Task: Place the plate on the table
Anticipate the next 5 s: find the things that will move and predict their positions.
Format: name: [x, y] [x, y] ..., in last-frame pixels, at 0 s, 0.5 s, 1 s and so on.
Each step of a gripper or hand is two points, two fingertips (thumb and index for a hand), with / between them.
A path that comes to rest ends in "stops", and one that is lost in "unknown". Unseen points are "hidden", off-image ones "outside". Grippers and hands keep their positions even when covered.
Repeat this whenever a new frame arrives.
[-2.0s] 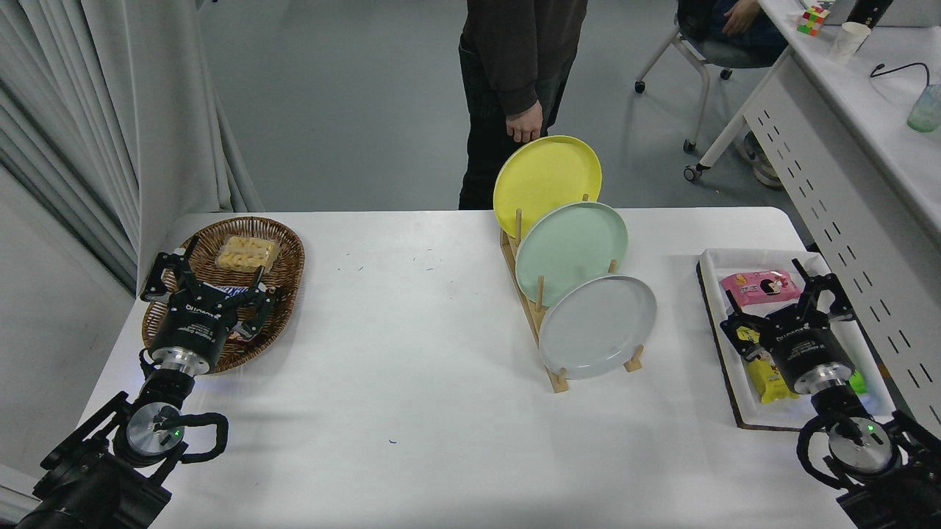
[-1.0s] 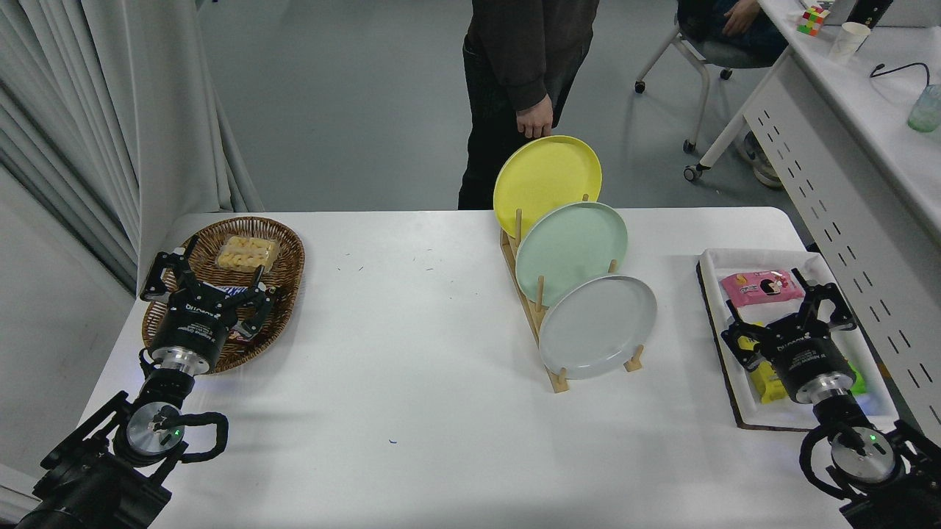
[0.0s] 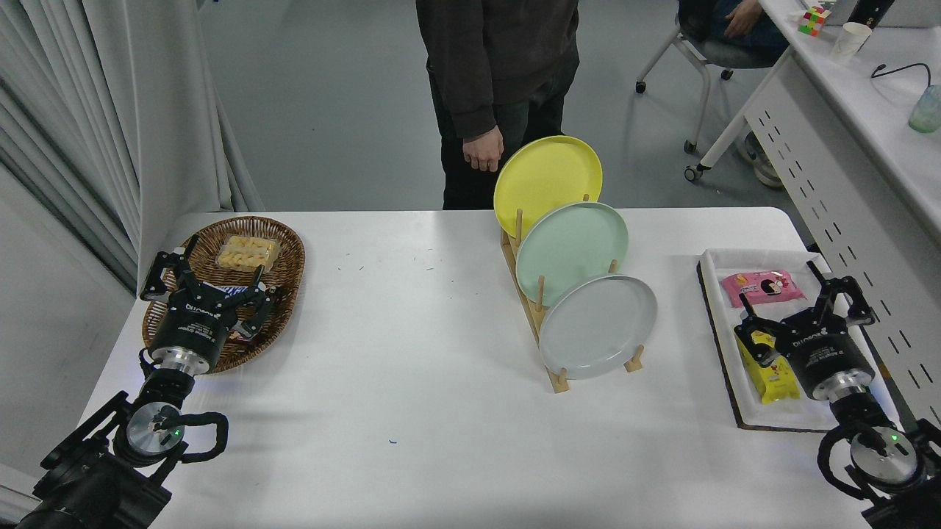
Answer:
standing person's hand: [500, 159]/[494, 172] [520, 125]/[514, 138] [525, 101]/[518, 115] [520, 106]/[513, 119] [516, 109]/[508, 122] stops
robot's right gripper: [806, 266]/[743, 295] [827, 241]/[763, 277] [817, 242]/[760, 291] [814, 238]/[765, 295] [783, 267]/[753, 330] [762, 268]/[741, 332] [719, 255]/[702, 319] [677, 250]/[661, 314] [674, 246]/[659, 310] [640, 244]/[627, 307] [616, 241]/[605, 303]

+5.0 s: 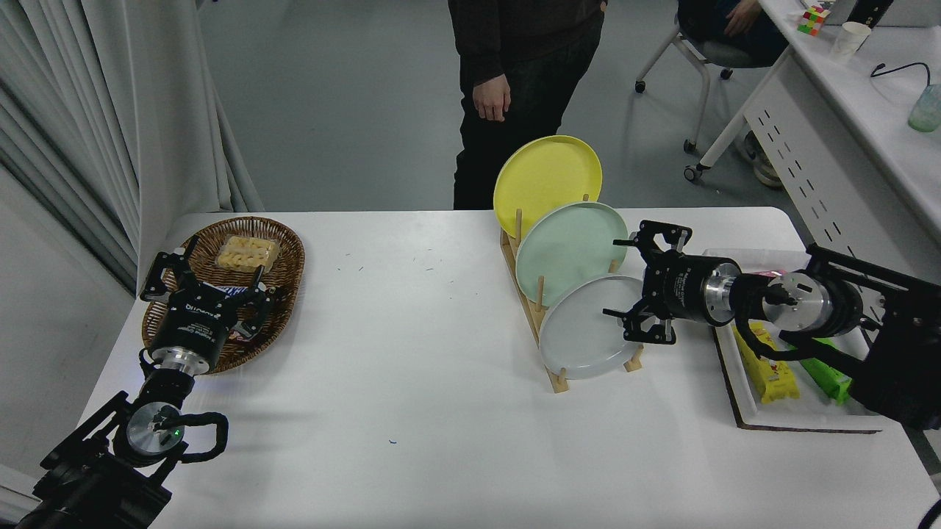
robot's right gripper: [617, 241]/[605, 303] [605, 239]/[595, 291] [599, 242]/[592, 282] [606, 254]/[600, 293] [610, 255]/[605, 287] [618, 254]/[613, 284] [622, 256]/[618, 283] [626, 257]/[621, 283] [620, 258]/[616, 278] stops

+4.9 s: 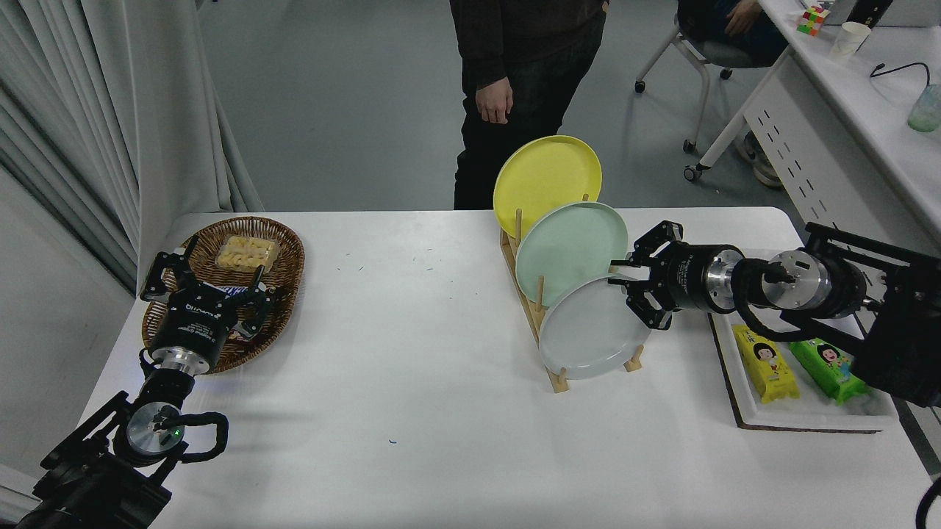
grey plate: [597, 326] [597, 326] [597, 326] [597, 326] [596, 326] [593, 324] [591, 323] [593, 319] [599, 313] [599, 305] [589, 290]
robot's right gripper: [615, 260]/[612, 276] [613, 262]/[610, 276] [612, 268]/[610, 281] [612, 265]/[610, 277] [611, 265]/[610, 275] [612, 265]/[611, 268] [611, 266]/[611, 266] [611, 258]/[611, 258] [620, 244]/[620, 244] [619, 242]/[619, 242] [608, 217]/[608, 217]

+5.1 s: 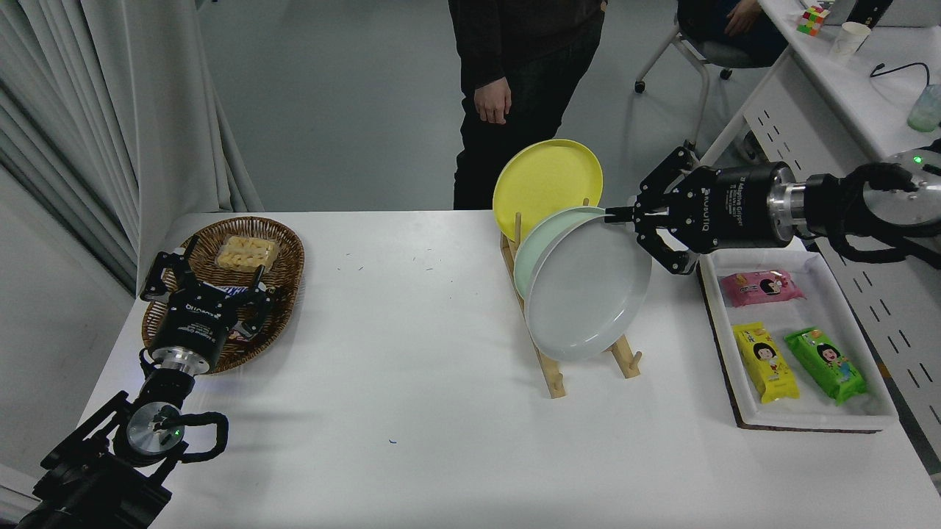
grey plate: [588, 288] [566, 279] [546, 288] [532, 309] [522, 316] [505, 324] [471, 328] [461, 341] [450, 365] [464, 378] [479, 375]
robot's right gripper: [607, 213]/[607, 213] [587, 197]/[587, 197] [563, 206]/[563, 206] [546, 229]/[546, 229] [536, 238]/[536, 238] [523, 247]/[523, 247] [492, 254]/[492, 254] [481, 268]/[481, 268] [461, 284]/[461, 284] [472, 309]/[472, 309] [497, 302]/[497, 302]

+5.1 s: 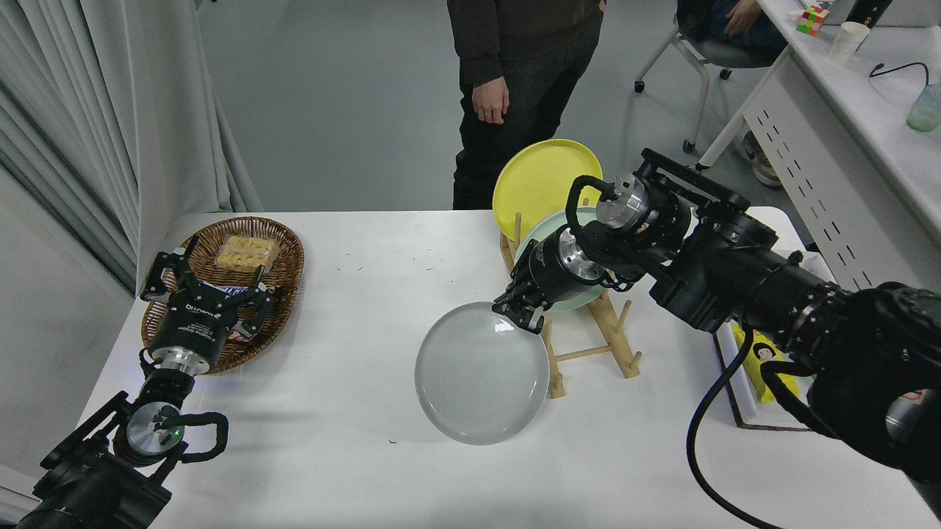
grey plate: [482, 373] [467, 390] [467, 418] [470, 420] [470, 413] [469, 411] [471, 415] stops
robot's right gripper: [497, 305]/[497, 305] [478, 320]/[478, 320] [477, 349]/[477, 349] [484, 350]/[484, 350] [487, 345]/[487, 345] [486, 345]/[486, 345] [487, 350]/[487, 350] stops

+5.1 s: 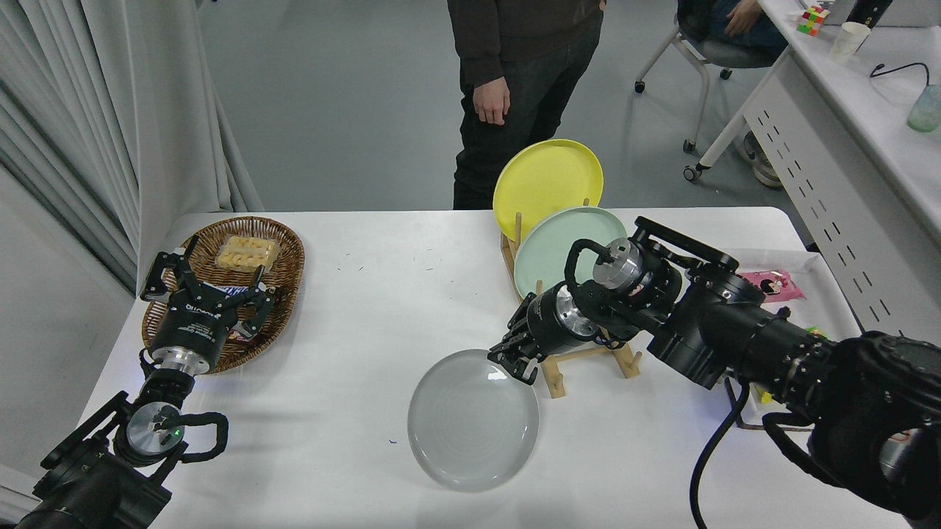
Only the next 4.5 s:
grey plate: [473, 420] [484, 426] [498, 438] [498, 446] stops
robot's right gripper: [493, 354]/[493, 354] [496, 352]/[495, 356] [494, 348]/[492, 352] [458, 331]/[457, 335] [396, 289]/[398, 303] [447, 125]/[456, 214] [589, 8]/[552, 101] [741, 5]/[686, 84] [747, 63]/[695, 130] [744, 120]/[690, 175]

